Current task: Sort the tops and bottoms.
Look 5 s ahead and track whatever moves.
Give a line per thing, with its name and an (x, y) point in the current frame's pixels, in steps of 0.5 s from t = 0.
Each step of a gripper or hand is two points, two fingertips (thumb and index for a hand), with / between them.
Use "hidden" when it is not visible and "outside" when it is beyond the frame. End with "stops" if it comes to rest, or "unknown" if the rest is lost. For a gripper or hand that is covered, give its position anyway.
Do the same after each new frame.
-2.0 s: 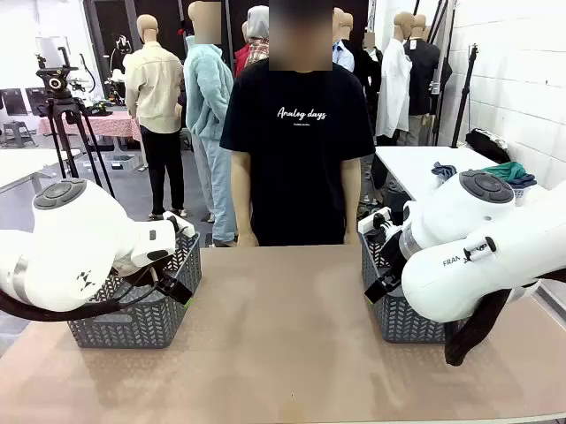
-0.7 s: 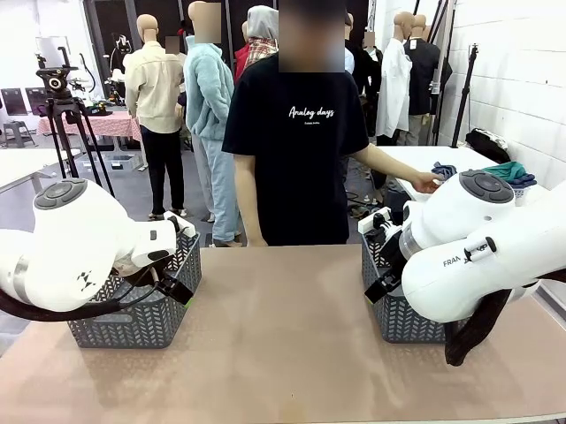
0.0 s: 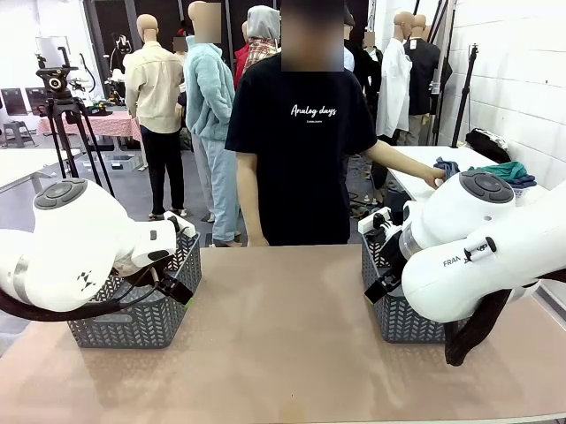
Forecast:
translucent white plastic basket: (486, 186) (465, 170) (390, 157) (306, 181) (267, 192) (268, 206) (280, 252) (282, 261) (254, 222) (289, 143) (380, 136)
khaki trousers: hidden hidden hidden hidden hidden (265, 212) (277, 252) (276, 279) (269, 286) stops
light blue denim shorts: hidden hidden hidden hidden hidden hidden (283, 278) (279, 286) (275, 294) stops
dark blue denim garment: (485, 175) (467, 159) (389, 140) (307, 163) (274, 177) (280, 225) (289, 280) (290, 295) (289, 302) stops
teal green garment: (496, 172) (478, 158) (386, 131) (298, 154) (269, 164) hidden hidden hidden hidden hidden hidden
hand on the left: (268, 257)/(262, 269) (286, 249)/(281, 261) (324, 170)/(330, 188) (254, 157)/(260, 186) (221, 146)/(221, 166) (250, 145)/(260, 158) (275, 184)/(288, 195) (274, 189)/(288, 203) (244, 147)/(251, 156) (248, 107)/(251, 117) (318, 129)/(320, 143)
hand on the right: (447, 172)/(441, 187) (417, 155)/(420, 168) (374, 143)/(379, 158) (361, 147)/(355, 169) (324, 137)/(319, 167) (307, 185)/(299, 206) (318, 228)/(307, 247) (330, 223)/(329, 251) (309, 240)/(317, 252) (338, 181)/(333, 205) (385, 153)/(403, 171)
robot's left gripper: (188, 303)/(161, 286) (187, 296)/(159, 279) (182, 265)/(152, 250) (164, 241)/(132, 228) (156, 237)/(124, 224) (158, 242)/(126, 229) stops
robot's right gripper: (398, 280)/(370, 300) (398, 276)/(370, 295) (415, 241)/(384, 257) (447, 213)/(412, 226) (458, 210)/(422, 222) stops

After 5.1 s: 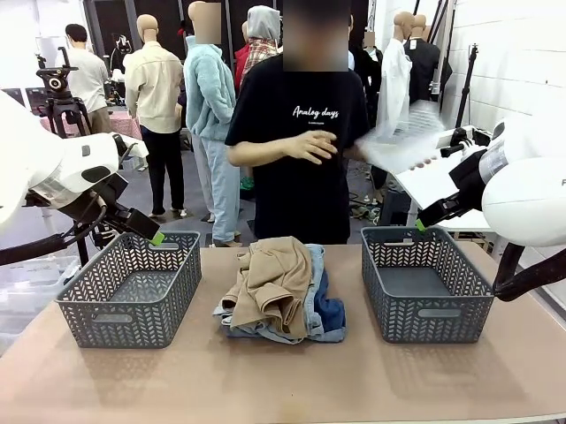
hand on the left: (335, 137)/(337, 151) (312, 181)/(310, 194) (289, 225)/(282, 238) (270, 244)/(262, 256) (264, 246)/(257, 258) (267, 248)/(260, 260) (265, 248)/(258, 261) (263, 249)/(256, 261) (256, 250)/(249, 262) (245, 251)/(238, 264) (241, 252)/(234, 264)
hand on the right: (394, 150)/(419, 165) (395, 166)/(413, 180) (395, 183)/(407, 195) (384, 213)/(392, 225) (369, 238)/(375, 250) (365, 239)/(371, 252) (366, 239)/(371, 252) (366, 239)/(371, 252) (355, 246)/(360, 257) (339, 253)/(344, 265) (335, 254)/(340, 266)
robot's left gripper: (159, 241)/(127, 228) (159, 241)/(127, 228) (159, 241)/(127, 228) (159, 241)/(127, 228) (159, 241)/(127, 228) (159, 241)/(127, 228) (159, 241)/(127, 228) (159, 241)/(127, 228) (159, 241)/(127, 228) (159, 241)/(127, 228) (171, 242)/(139, 227)

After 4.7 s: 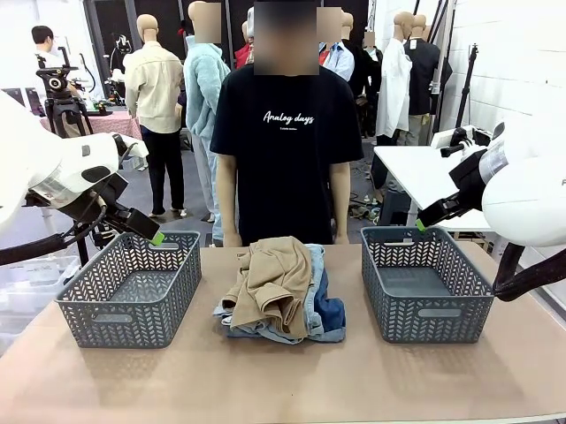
khaki trousers: (268, 287) (268, 287) (268, 287) (268, 287) (268, 287) (268, 287) (268, 287) (268, 287) (268, 288) (270, 286) (273, 272)
robot's left gripper: (159, 241)/(127, 228) (195, 245)/(163, 227) (232, 258)/(199, 241) (233, 258)/(201, 241) (266, 244)/(230, 234) (272, 270)/(235, 266) (272, 273)/(235, 273) (280, 274)/(248, 276) (272, 280)/(257, 280) (267, 272)/(263, 272) (287, 226)/(284, 226)

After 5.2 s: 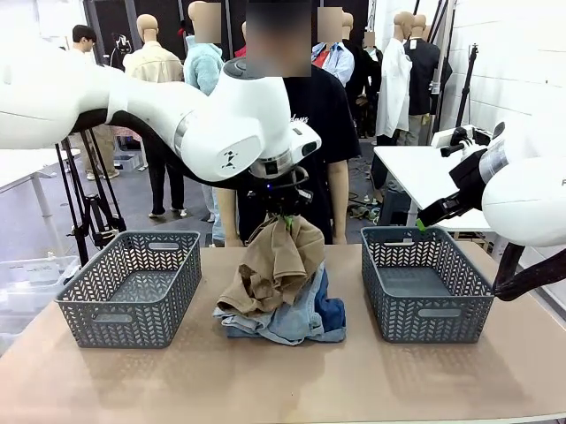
khaki trousers: (274, 266) (274, 241) (298, 172) (302, 175) (306, 177) (308, 178) (308, 178) (307, 178) (304, 175) (271, 158) (195, 119)
hand on the left: (243, 255)/(236, 267) (245, 255)/(238, 267) (254, 254)/(247, 266) (257, 251)/(250, 264) (260, 249)/(253, 261) (246, 227)/(239, 238) (168, 164)/(161, 173) (143, 166)/(137, 185) (143, 175)/(139, 194) (144, 180)/(141, 199) (146, 179)/(142, 199)
hand on the right: (333, 254)/(338, 266) (335, 254)/(341, 266) (344, 252)/(349, 263) (346, 252)/(352, 263) (348, 252)/(354, 263) (354, 251)/(359, 262) (364, 245)/(370, 257) stops
robot's left gripper: (289, 221)/(285, 220) (288, 192)/(284, 191) (310, 85)/(306, 84) (313, 89)/(309, 88) (313, 89)/(309, 87) (313, 89)/(309, 87) (313, 89)/(309, 87) (313, 89)/(309, 87) (313, 89)/(309, 88) (286, 57)/(282, 56) (185, 9)/(180, 7)

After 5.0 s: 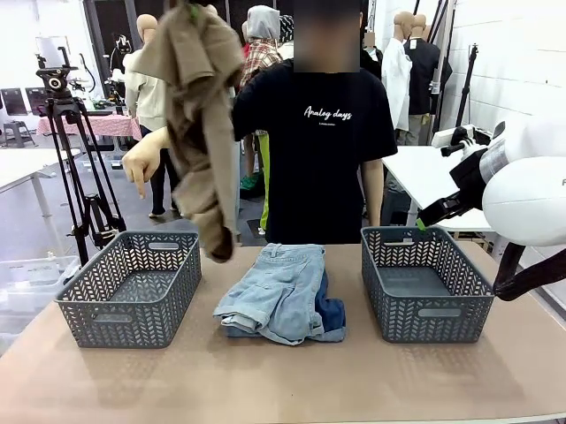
khaki trousers: (195, 119) (111, 110) (160, 115) (136, 145) (113, 175) (94, 202) (97, 218) (107, 237) (125, 260) (131, 279) (132, 283)
hand on the left: (146, 179)/(142, 199) outside (146, 171)/(142, 188) (191, 198)/(186, 213) (236, 224)/(230, 237) (272, 246)/(265, 257) (272, 248)/(265, 260) (272, 250)/(265, 261) (271, 250)/(264, 262) (270, 250)/(263, 262) (265, 252)/(258, 263)
hand on the right: (367, 245)/(372, 256) (370, 245)/(375, 256) (370, 245)/(375, 256) (368, 245)/(373, 256) (367, 245)/(372, 257) (365, 246)/(370, 257) (363, 246)/(368, 258) (362, 246)/(367, 258) (360, 247)/(366, 259) (358, 248)/(363, 260) (354, 249)/(359, 261)
robot's left gripper: (185, 9)/(180, 7) outside outside (125, 19)/(120, 17) (99, 73)/(95, 72) (89, 131)/(85, 130) (81, 154)/(77, 154) (95, 167)/(90, 167) (124, 214)/(120, 214) (124, 245)/(120, 245) (130, 253)/(124, 254)

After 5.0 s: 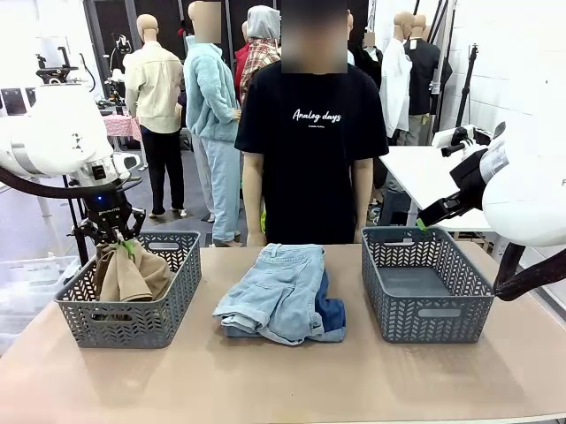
hand on the left: (265, 252)/(258, 263) (257, 252)/(250, 264) (249, 255)/(242, 267) (246, 257)/(239, 268) (247, 257)/(239, 269) (249, 257)/(241, 269) (250, 257)/(243, 269) (247, 257)/(240, 269) stops
hand on the right: (354, 249)/(359, 261) (347, 251)/(352, 262) (339, 253)/(344, 264) (337, 253)/(342, 265) (349, 250)/(355, 261) (353, 249)/(358, 261) (352, 249)/(357, 261) (346, 251)/(351, 263) (340, 253)/(345, 264) stops
robot's left gripper: (130, 253)/(124, 254) (140, 240)/(114, 245) (144, 232)/(101, 239) (144, 233)/(101, 240) (161, 236)/(120, 241) (204, 234)/(167, 235) (200, 222)/(163, 222) (211, 239)/(179, 235) (218, 220)/(188, 215) stops

